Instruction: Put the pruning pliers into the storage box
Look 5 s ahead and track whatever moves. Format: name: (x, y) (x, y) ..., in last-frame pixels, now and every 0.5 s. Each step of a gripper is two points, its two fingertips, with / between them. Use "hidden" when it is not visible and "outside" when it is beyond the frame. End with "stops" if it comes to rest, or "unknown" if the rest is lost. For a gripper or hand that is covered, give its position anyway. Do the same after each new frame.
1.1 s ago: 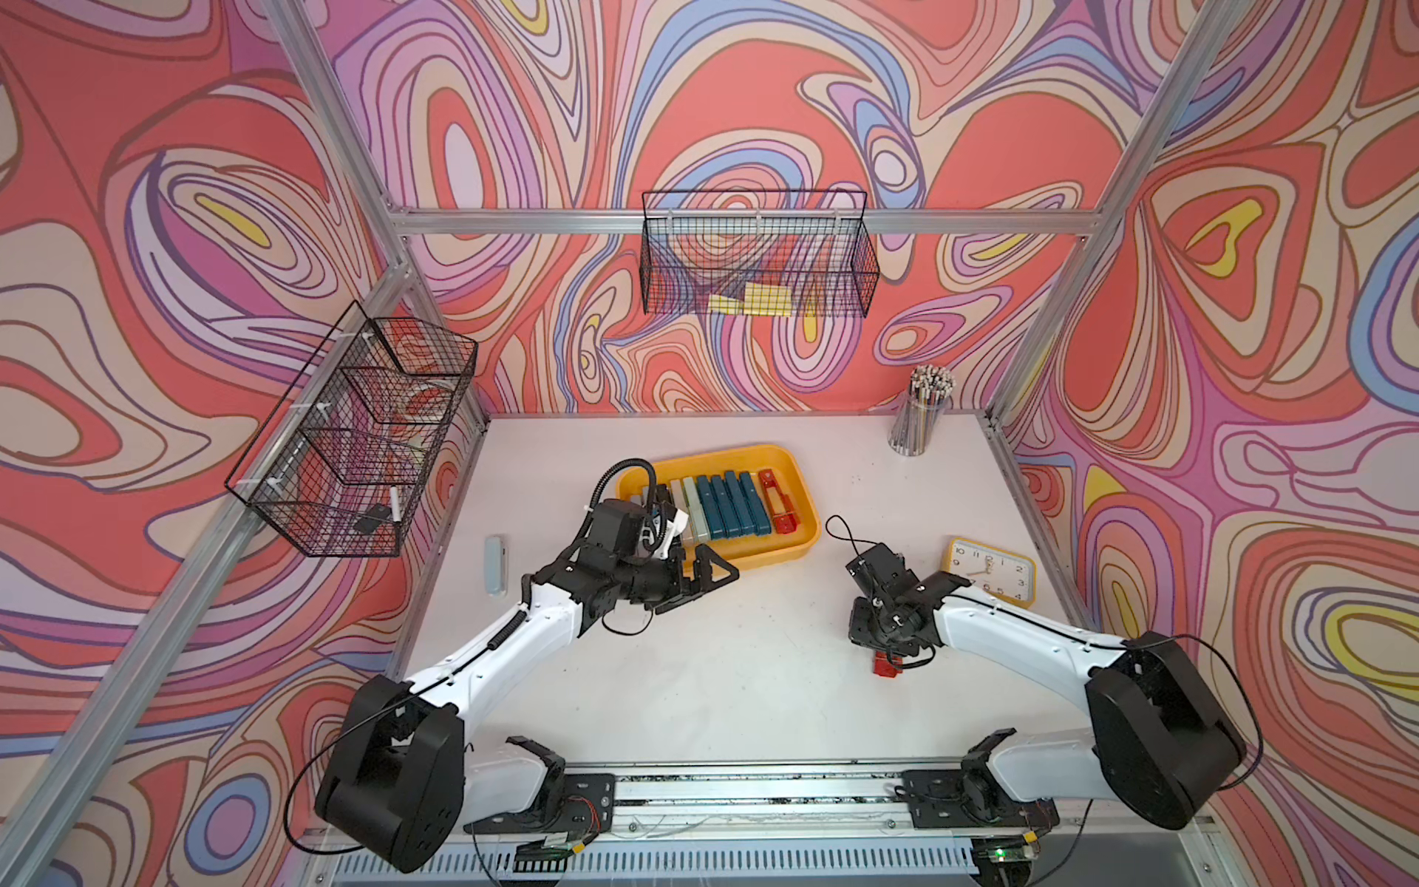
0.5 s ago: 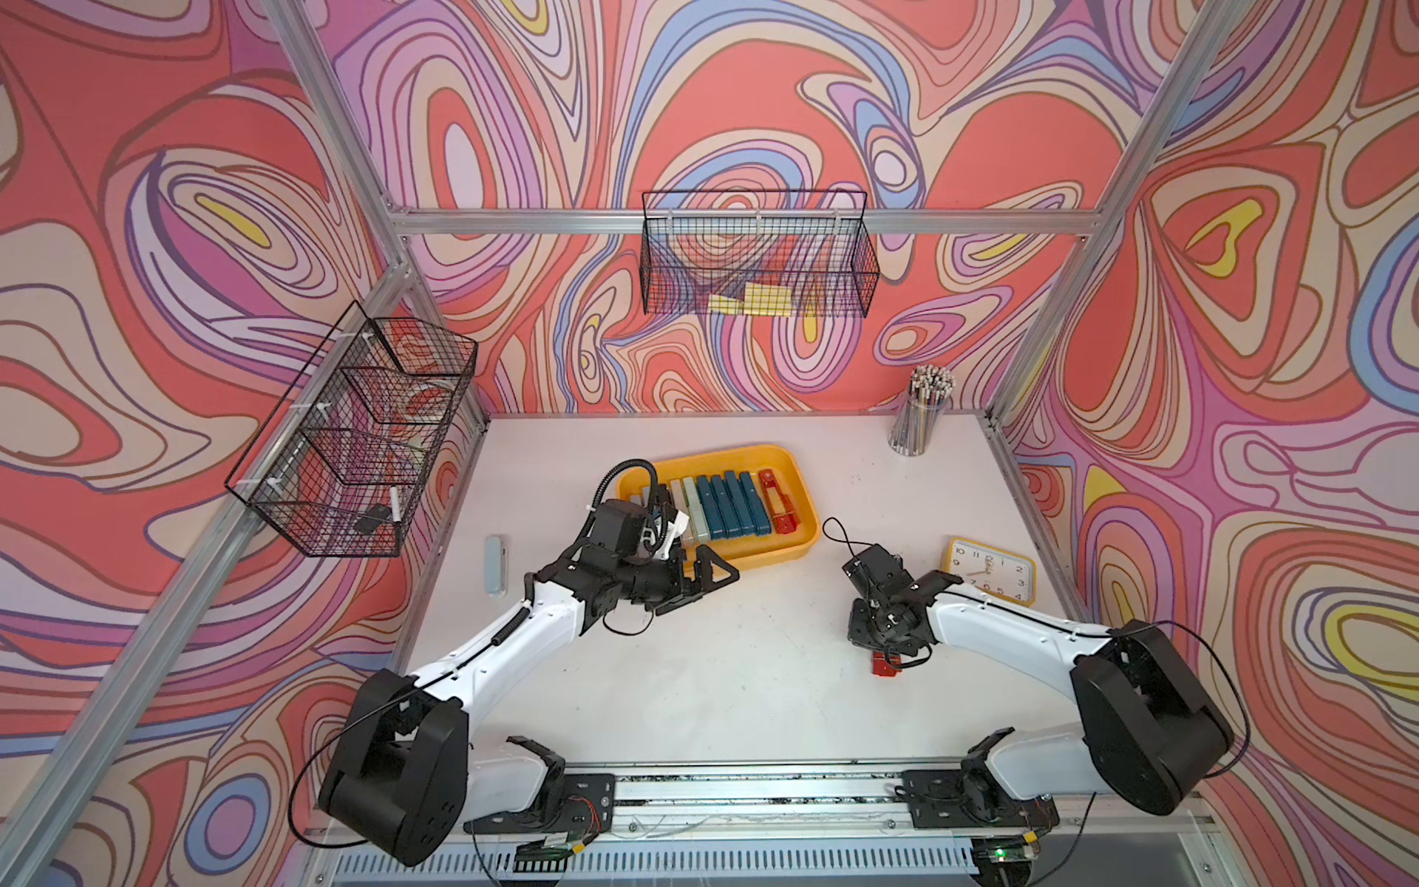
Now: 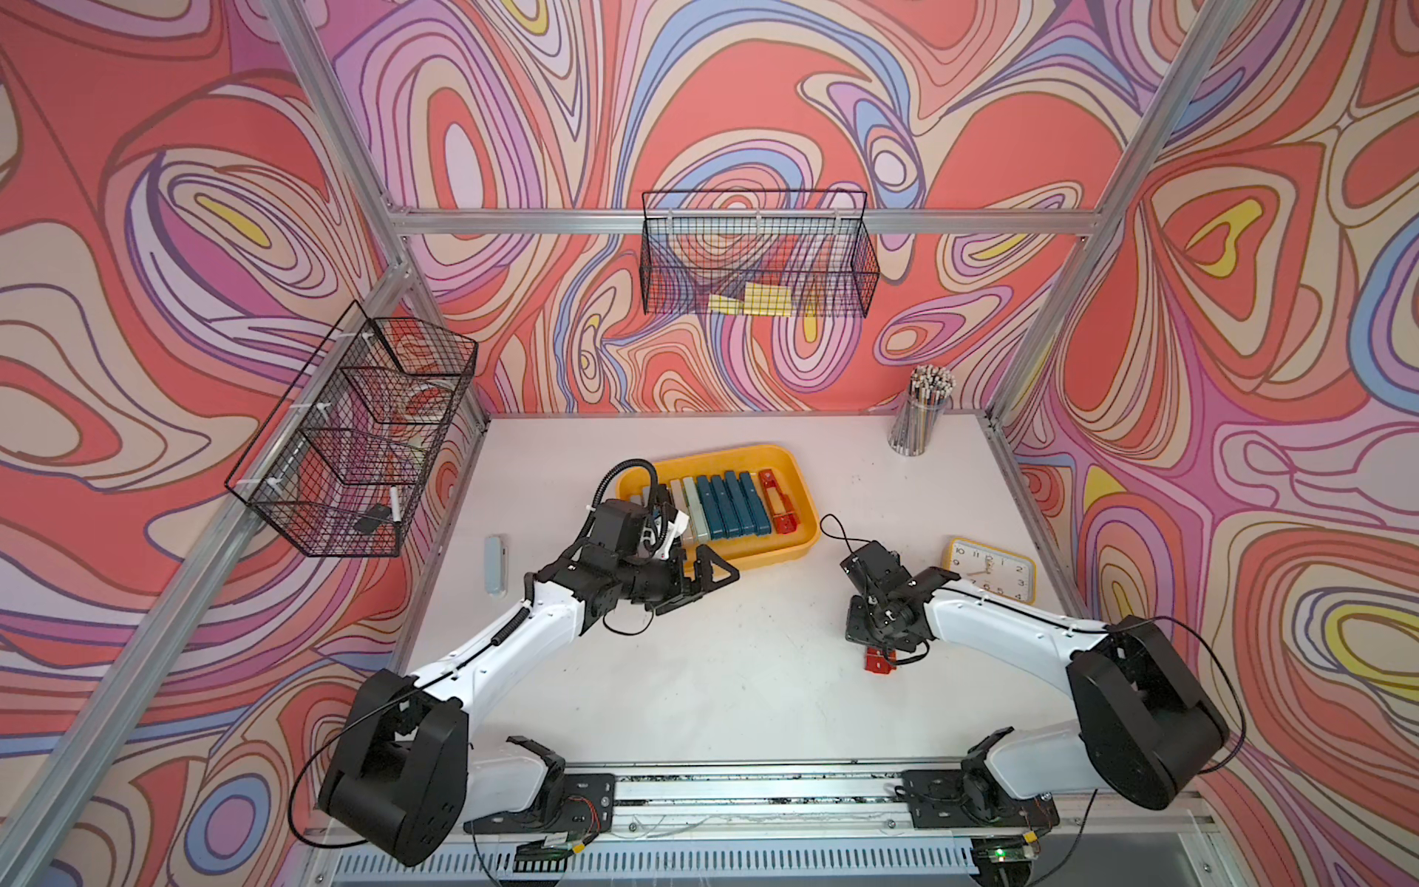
red pruning pliers: (878, 639) (869, 605) (848, 571) (826, 537) (806, 509) (788, 502) (782, 500) stops
robot's left gripper: (703, 592)/(736, 576) (707, 571)/(741, 557) (710, 544)/(744, 531) (700, 533)/(735, 516) (694, 521)/(728, 501) (688, 509)/(720, 487) stops
robot's right gripper: (866, 633)/(867, 634) (857, 600)/(858, 600) (840, 562)/(840, 562) (822, 540)/(822, 540) (793, 509)/(794, 509) (778, 501)/(778, 501) stops

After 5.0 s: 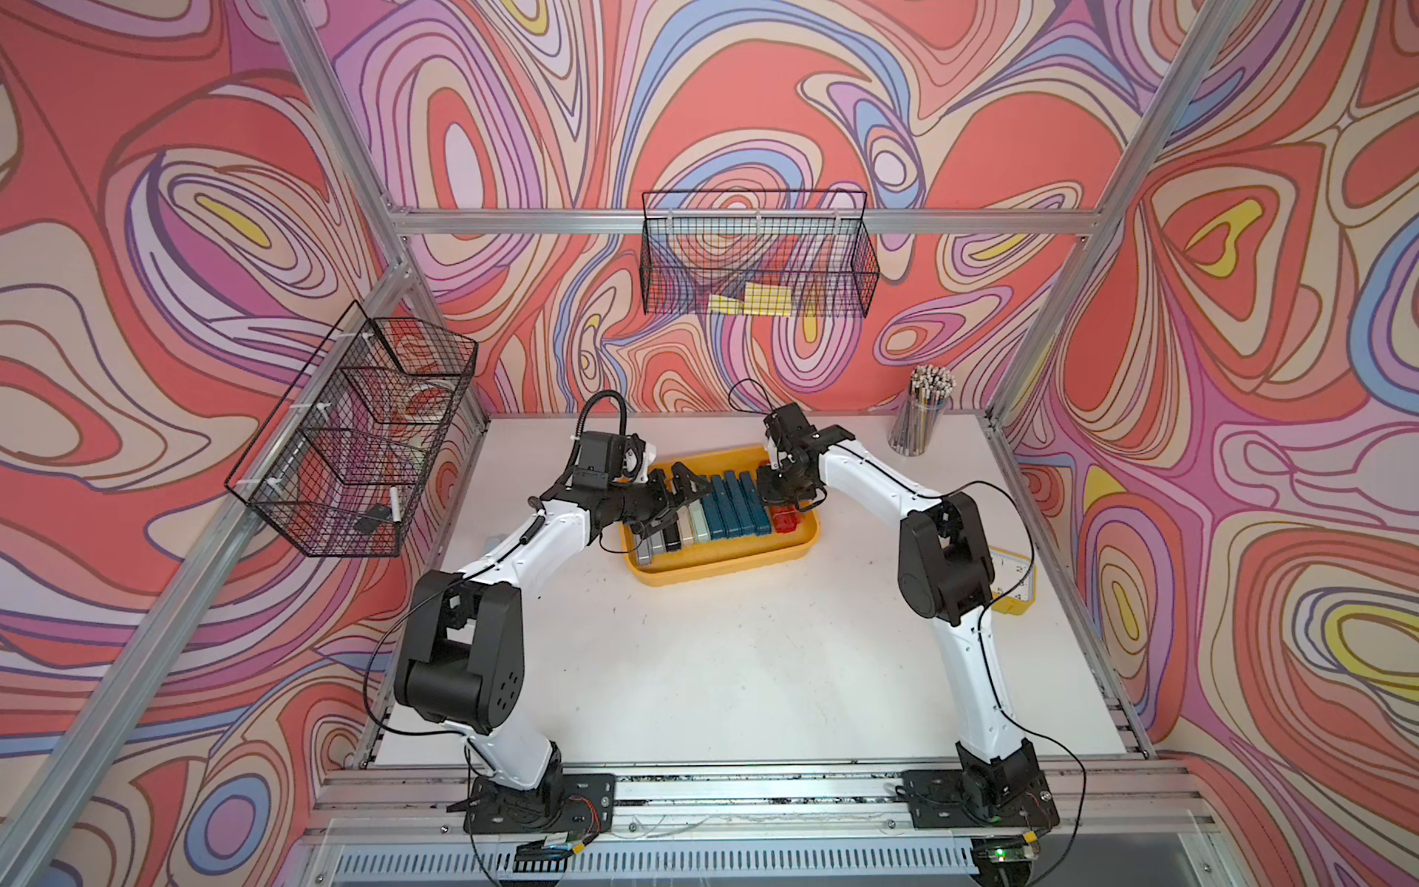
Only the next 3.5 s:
robot's left gripper: (679, 512)/(709, 487) (678, 514)/(708, 488) (678, 514)/(708, 488) (678, 514)/(708, 488) (670, 512)/(701, 486) (605, 521)/(651, 504) (559, 548)/(614, 539) (555, 560)/(608, 562)
robot's right gripper: (768, 498)/(770, 498) (766, 498)/(773, 498) (764, 495)/(774, 495) (764, 492)/(775, 492) (767, 477)/(784, 477) (790, 516)/(838, 516) (843, 536)/(892, 538) (896, 515)/(951, 529)

